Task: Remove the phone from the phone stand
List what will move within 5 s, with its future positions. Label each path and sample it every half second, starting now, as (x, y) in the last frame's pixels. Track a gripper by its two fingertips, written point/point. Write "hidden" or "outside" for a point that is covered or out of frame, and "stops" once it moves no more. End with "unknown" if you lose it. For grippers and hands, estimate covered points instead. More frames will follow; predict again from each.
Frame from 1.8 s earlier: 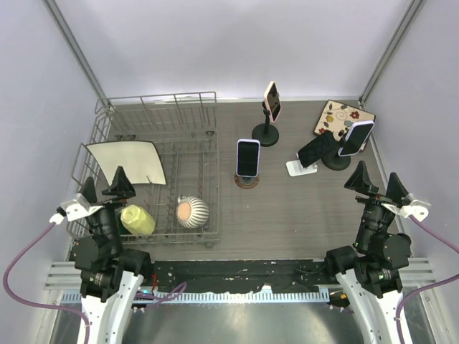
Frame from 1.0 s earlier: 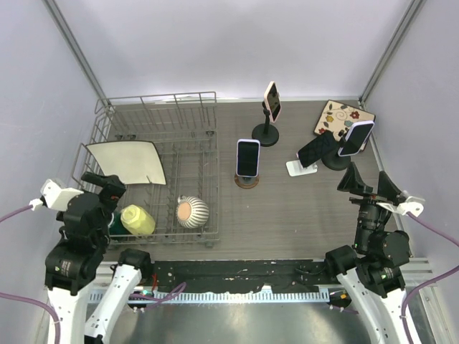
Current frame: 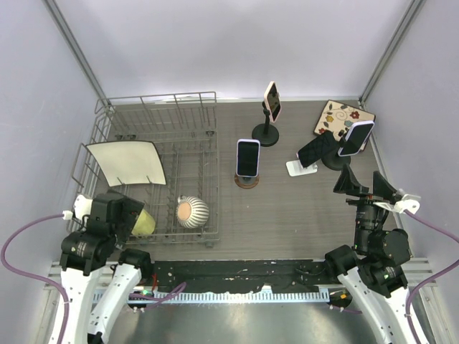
wire dish rack: (146, 169) (146, 169) (146, 169) (146, 169) (146, 169) (146, 169) (146, 169) (146, 169) (144, 168) (142, 164) (141, 152)
cream square plate: (126, 163) (126, 163) (126, 163) (126, 163) (126, 163) (126, 163) (126, 163) (126, 163) (125, 161) (124, 157) (123, 145)
yellow cup: (138, 220) (138, 220) (138, 220) (138, 220) (138, 220) (138, 220) (138, 220) (138, 220) (136, 218) (134, 213) (133, 199)
striped round mug: (192, 212) (192, 212) (192, 212) (192, 212) (192, 212) (192, 212) (192, 212) (192, 212) (191, 211) (188, 206) (185, 192)
dark green mug: hidden hidden hidden (116, 222) (116, 222) (116, 222) (116, 222) (116, 222) (114, 220) (112, 215) (110, 201)
robot's left gripper: (128, 230)/(140, 204) (129, 229)/(142, 203) (131, 213)/(151, 194) (132, 202)/(153, 186) (115, 197)/(139, 179) (83, 185)/(107, 163) (66, 185)/(83, 162) (66, 179)/(82, 156) (68, 177)/(84, 154) (70, 169)/(86, 148) (72, 159)/(88, 138)
robot's right gripper: (346, 163)/(375, 170) (341, 164)/(371, 168) (277, 160)/(299, 152) (242, 196)/(255, 184) (223, 206)/(235, 189) (220, 205)/(234, 189) (220, 205)/(234, 189) (219, 202)/(234, 185) (216, 195)/(232, 180) (213, 186)/(231, 170) (210, 172)/(230, 157)

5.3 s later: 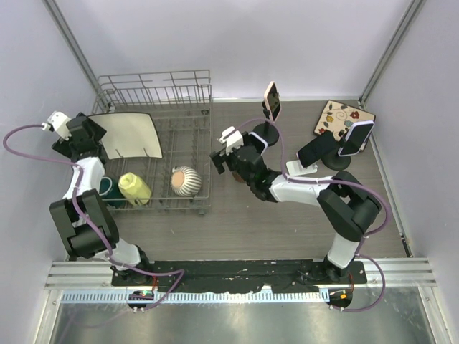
phone in lavender case: (250, 150) hidden hidden (247, 148) (247, 148) (247, 148) (248, 148) (252, 143) (252, 147) (236, 192) (223, 208)
robot's left gripper: (76, 148)/(92, 129) (76, 139)/(93, 120) (70, 131)/(87, 110) (126, 130)/(151, 119) (150, 158)/(176, 162) (153, 160)/(179, 164) (157, 161)/(183, 166) (160, 161)/(185, 167) (161, 162)/(186, 168) (154, 161)/(181, 166) (153, 160)/(179, 165)
robot's right gripper: (217, 155)/(237, 142) (215, 151)/(236, 138) (221, 145)/(245, 132) (254, 144)/(281, 138) (253, 148)/(277, 144) (252, 140)/(269, 136) (251, 142)/(257, 140) (254, 139)/(258, 138) (258, 134)/(261, 133) (242, 187)/(244, 187) (224, 200)/(226, 201)

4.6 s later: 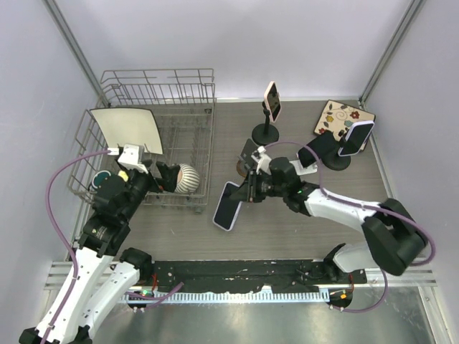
robot's left gripper: (153, 160)/(179, 165) (153, 160)/(179, 165) (154, 160)/(180, 165) (154, 161)/(181, 166) (154, 161)/(181, 166) (145, 161)/(172, 165) (143, 163)/(170, 167) (146, 163)/(173, 168) stops
robot's right gripper: (232, 196)/(234, 196) (223, 201)/(225, 201) (226, 199)/(234, 200) (227, 196)/(239, 196) (225, 187)/(240, 186) (260, 155)/(285, 150) (310, 153)/(334, 161) (320, 150)/(337, 160) (322, 147)/(334, 154) (320, 147)/(331, 153) (321, 149)/(325, 151)

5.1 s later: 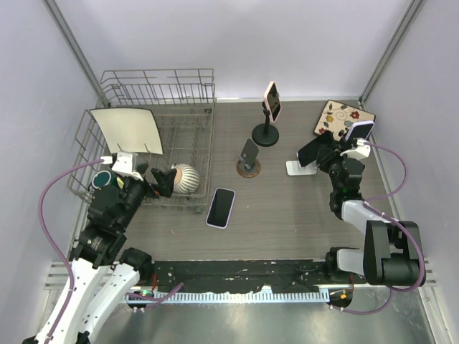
black phone: (316, 149) (315, 151) (314, 155) (315, 161) (315, 164) (316, 164) (314, 160) (300, 154) (272, 178) (247, 209) (242, 211)
white folding phone stand: (305, 161) (305, 164) (303, 167) (303, 171) stops
robot's right gripper: (320, 149)/(324, 151) (318, 151)/(322, 152) (318, 155)/(321, 157) (319, 163)/(322, 164) (321, 161)/(329, 164) (325, 160)/(328, 162) (323, 157)/(326, 158) (310, 145)/(313, 145) (262, 177)/(264, 178) (251, 197)/(253, 198) (247, 198)/(249, 199)

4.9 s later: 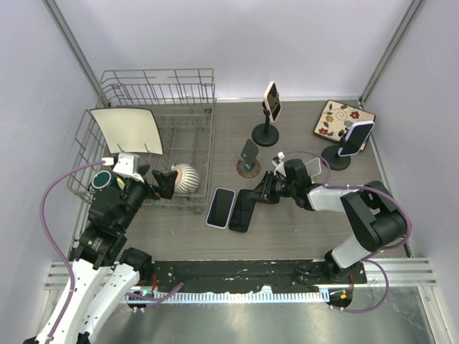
white folding phone stand: (303, 173) (303, 173) (303, 173) (303, 173) (303, 173) (303, 173) (298, 160) (293, 148) stops
robot's right gripper: (248, 198)/(250, 199) (247, 201)/(254, 203) (244, 200)/(256, 201) (247, 199)/(262, 200) (259, 189)/(279, 190) (284, 190)/(304, 197) (286, 167)/(305, 176) (281, 151)/(299, 159) (282, 146)/(302, 152) (311, 124)/(337, 132) (349, 122)/(375, 136)

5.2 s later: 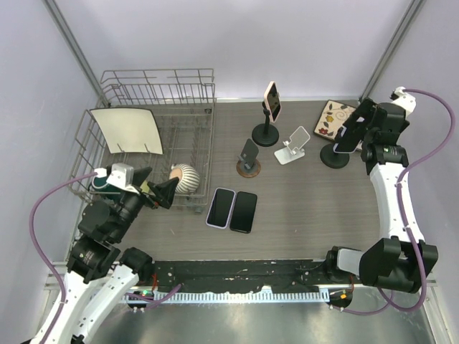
phone in lavender case: (353, 135) (353, 135) (351, 139) (348, 144) (330, 156) (304, 174) (293, 178) (290, 179) stops
black phone stand with round base: (336, 150) (336, 150) (334, 153) (331, 158) (312, 170) (285, 188) (275, 191) (275, 192) stops
robot's left gripper: (152, 168)/(178, 177) (153, 169)/(179, 179) (154, 169)/(179, 180) (157, 170)/(182, 180) (182, 173)/(204, 185) (243, 175)/(258, 200) (253, 172)/(266, 198) (258, 176)/(269, 200) (267, 173)/(274, 197) (276, 169)/(280, 191) (281, 178)/(282, 185)
robot's right gripper: (352, 118)/(376, 132) (345, 124)/(371, 131) (341, 126)/(365, 129) (342, 132)/(365, 136) (320, 144)/(343, 145) (292, 165)/(311, 160) (279, 170)/(295, 162) (277, 174)/(292, 164) stops

